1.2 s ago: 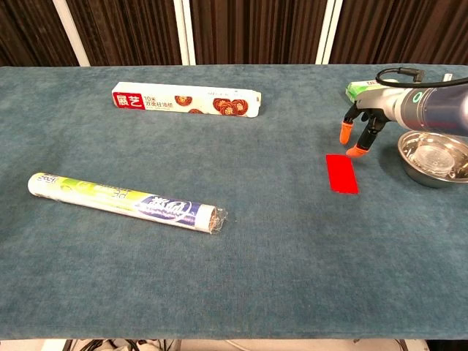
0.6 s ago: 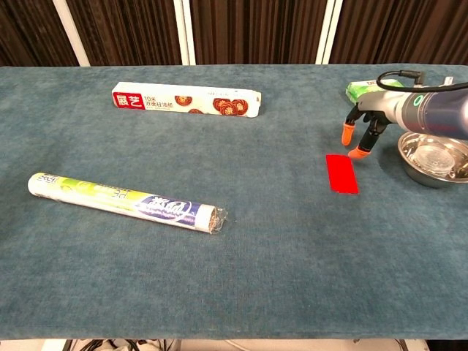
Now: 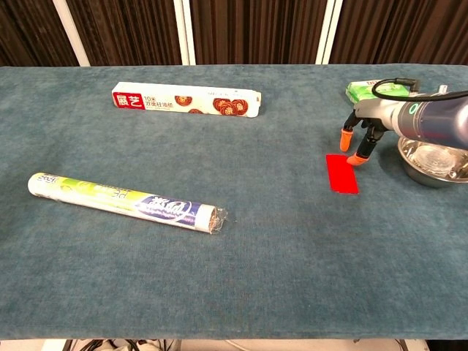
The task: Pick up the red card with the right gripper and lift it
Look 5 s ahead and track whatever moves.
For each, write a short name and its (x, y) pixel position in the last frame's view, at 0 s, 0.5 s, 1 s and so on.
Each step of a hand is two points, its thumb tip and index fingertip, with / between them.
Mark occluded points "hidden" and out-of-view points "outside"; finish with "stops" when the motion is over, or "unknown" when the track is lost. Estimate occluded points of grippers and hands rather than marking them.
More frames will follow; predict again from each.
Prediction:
red card: (341, 174) (341, 174) (341, 174) (341, 174) (341, 174) (341, 174) (341, 173) (341, 173) (340, 173) (339, 156) (332, 78)
robot hand with orange fingertips: (350, 161)/(344, 150) (351, 162)/(345, 151) (352, 165)/(346, 153) (349, 167)/(345, 155) (345, 167)/(343, 156) (342, 164)/(342, 156) (342, 162)/(344, 156) (341, 161)/(344, 155) (336, 163)/(338, 158) (337, 140)/(341, 133) (338, 52)/(341, 46)

